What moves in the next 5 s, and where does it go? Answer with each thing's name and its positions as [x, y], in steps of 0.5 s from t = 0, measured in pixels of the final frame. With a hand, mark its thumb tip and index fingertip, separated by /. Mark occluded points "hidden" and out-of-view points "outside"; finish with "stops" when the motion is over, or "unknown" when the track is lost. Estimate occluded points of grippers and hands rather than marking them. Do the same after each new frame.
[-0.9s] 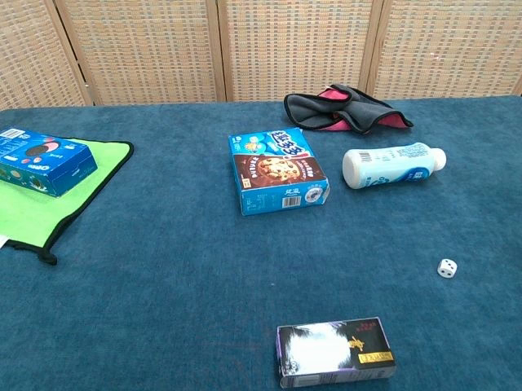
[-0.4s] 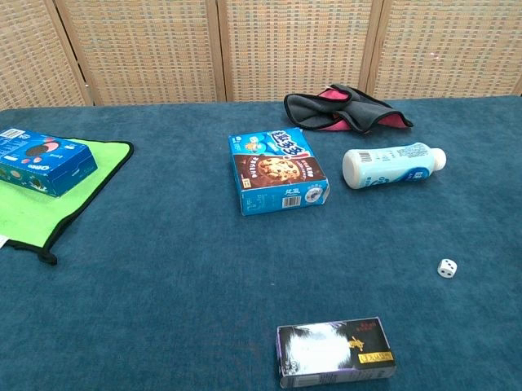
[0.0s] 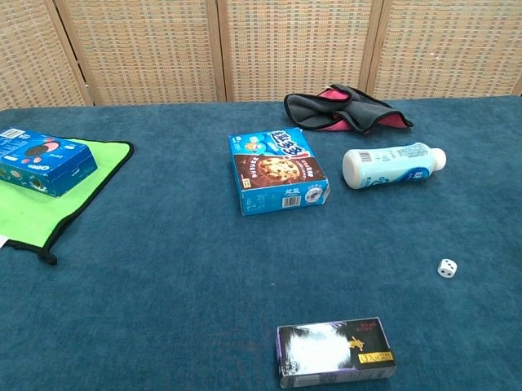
right robot hand: outside outside outside [520, 262]/[494, 198] [476, 288]/[446, 236] [460, 286]/[439, 247] [454, 284]/[434, 248] [448, 283]/[431, 251] [446, 282]/[431, 253] [449, 281]/[436, 254] [450, 279]/[443, 257]

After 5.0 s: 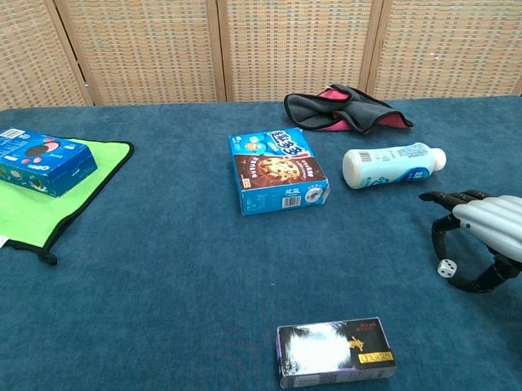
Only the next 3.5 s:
white die: [447, 268] [443, 268] [436, 257] [419, 210] [387, 175] [350, 226] [323, 240] [323, 240]
right robot hand: [450, 279]/[443, 257] [447, 279]/[440, 257] [441, 268]/[434, 247] [423, 221]/[417, 200] [400, 176]/[390, 151] [407, 181]/[383, 147] [451, 201]/[425, 157] [520, 232]/[492, 161]

